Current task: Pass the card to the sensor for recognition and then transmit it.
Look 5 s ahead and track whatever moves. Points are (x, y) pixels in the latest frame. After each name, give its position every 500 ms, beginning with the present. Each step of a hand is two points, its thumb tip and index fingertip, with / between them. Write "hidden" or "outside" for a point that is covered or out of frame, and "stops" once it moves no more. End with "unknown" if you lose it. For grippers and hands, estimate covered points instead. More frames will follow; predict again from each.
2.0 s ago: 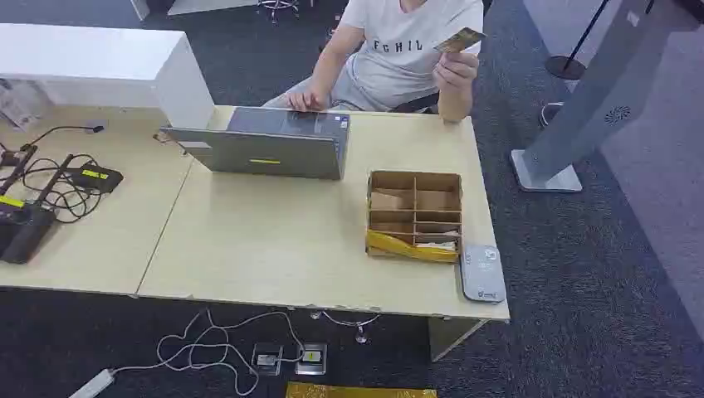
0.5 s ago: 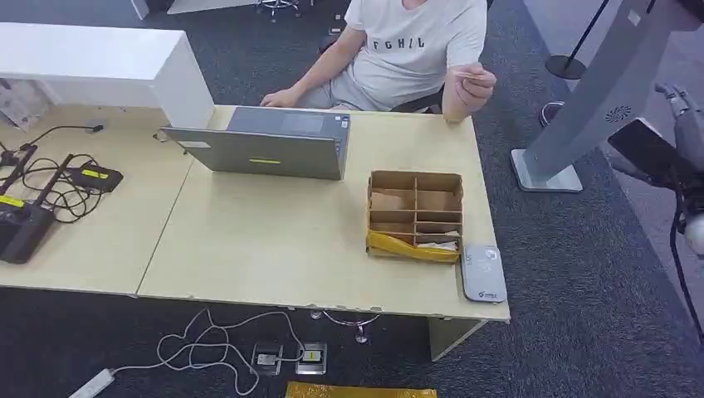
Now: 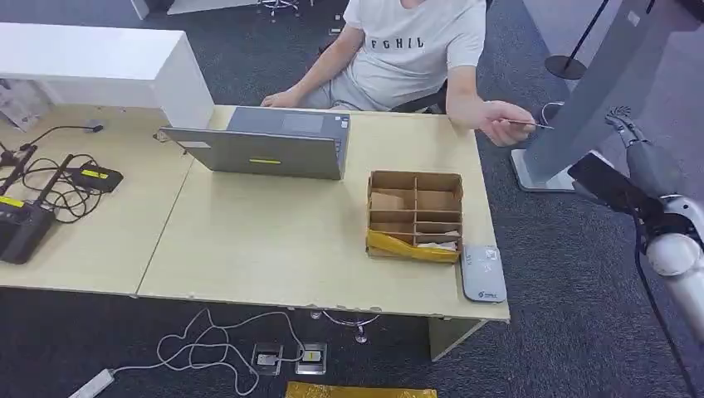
gold patterned card: (530, 124) (546, 163) (551, 165) (571, 167) (568, 189) (555, 204) (539, 218) (524, 230) (511, 236) (494, 242) (489, 241)
robot hand: (574, 186)/(606, 118) (561, 179)/(584, 123) (567, 166)/(566, 137) (572, 169)/(570, 157) (568, 192)/(565, 180) (555, 207)/(551, 195) (539, 220)/(535, 208) (524, 232)/(520, 220) (511, 237)/(506, 226) (493, 243)/(489, 233) (489, 243)/(485, 232)
human hand on the right: (525, 120)/(528, 129) (551, 157)/(542, 166) (548, 160)/(538, 170) (526, 140)/(516, 152) (398, 48)/(394, 55) (365, 52)/(360, 58) (356, 79)/(348, 85) (348, 101)/(337, 108) stops

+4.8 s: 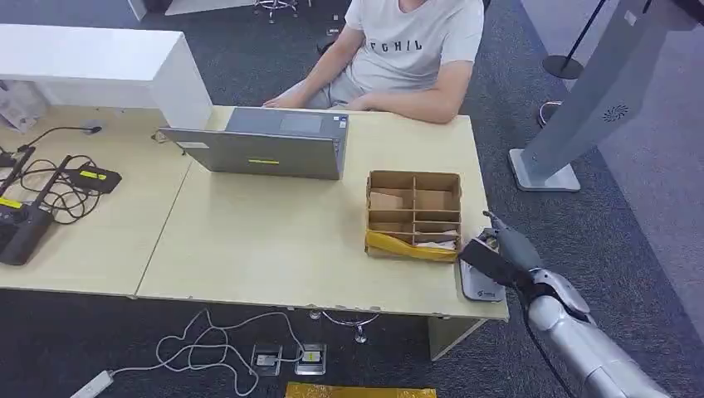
gold patterned card: (488, 244) (491, 237) (505, 219) (536, 170) (511, 168) (488, 166) (477, 165) (473, 164) (440, 133) (391, 104) (396, 130)
robot hand: (487, 245)/(483, 235) (491, 239)/(487, 228) (502, 221)/(497, 210) (532, 170)/(530, 158) (510, 169)/(506, 157) (489, 169)/(484, 157) (479, 167)/(475, 155) (474, 167)/(471, 155) (460, 184)/(467, 143) (450, 194)/(470, 132) (458, 194)/(480, 130)
human hand on the right: (350, 101)/(340, 108) (349, 101)/(336, 108) (347, 96)/(340, 106) (342, 68)/(339, 82) (408, 109)/(429, 128) (449, 140)/(470, 160) (443, 147)/(459, 166) (440, 148)/(456, 168) (425, 123)/(429, 141) (394, 101)/(396, 111) (386, 128)/(392, 135)

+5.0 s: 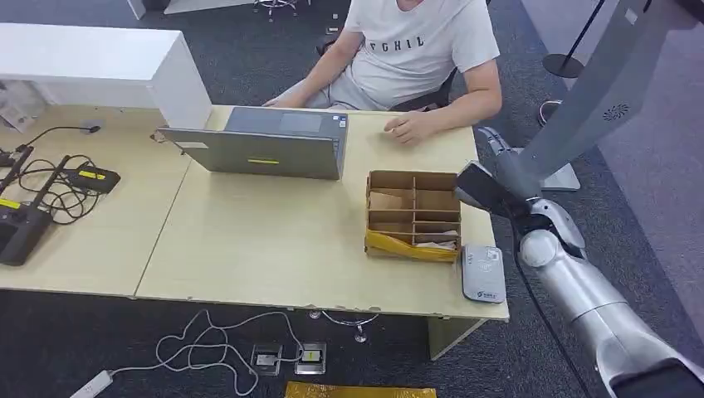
robot hand: (458, 194)/(480, 130) (466, 190)/(485, 127) (482, 194)/(500, 128) (490, 215)/(506, 151) (477, 237)/(493, 175) (460, 254)/(474, 195) (440, 255)/(453, 195) (435, 254)/(446, 192) (431, 254)/(442, 191) stops

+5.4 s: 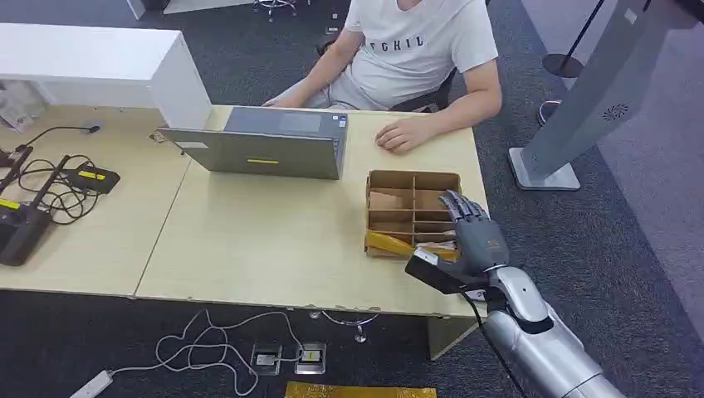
robot hand: (427, 253)/(440, 197) (424, 262)/(435, 204) (421, 266)/(431, 208) (418, 265)/(426, 206) (416, 255)/(424, 194) (414, 247)/(420, 187) (413, 242)/(417, 185) (413, 242)/(416, 186) (420, 237)/(425, 179) (428, 233)/(430, 172) (433, 234)/(430, 170)

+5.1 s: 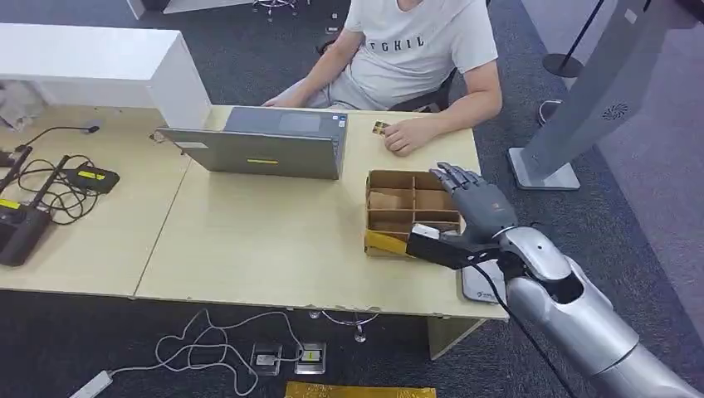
robot hand: (435, 234)/(430, 169) (427, 243)/(425, 181) (422, 252)/(423, 192) (420, 257)/(424, 199) (418, 259)/(420, 203) (418, 258)/(415, 208) (421, 247)/(418, 222) (421, 246)/(418, 223) (419, 254)/(416, 214) (417, 262)/(415, 206) (416, 257)/(418, 200)

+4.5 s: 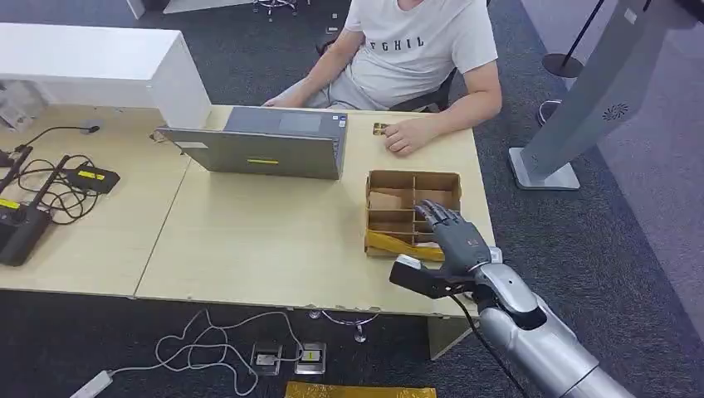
brown card: (438, 231) (438, 231) (438, 231) (438, 231) (438, 231) (438, 235) (438, 240) (438, 230) (443, 181) (460, 144) (458, 148)
robot hand: (417, 262)/(415, 206) (416, 257)/(418, 200) (416, 254)/(420, 196) (415, 255)/(418, 199) (416, 253)/(422, 198) (424, 247)/(425, 215) (429, 243)/(426, 234) (432, 232)/(429, 223) (447, 179)/(440, 166) (467, 142)/(459, 129) (465, 146)/(458, 133)
human hand on the right: (385, 130)/(387, 142) (385, 130)/(387, 142) (385, 130)/(387, 142) (385, 130)/(387, 142) (385, 130)/(387, 142) (385, 130)/(387, 142) (385, 130)/(387, 142) (385, 130)/(387, 142) (391, 127)/(394, 140) (418, 113)/(425, 126) (432, 117)/(444, 131)

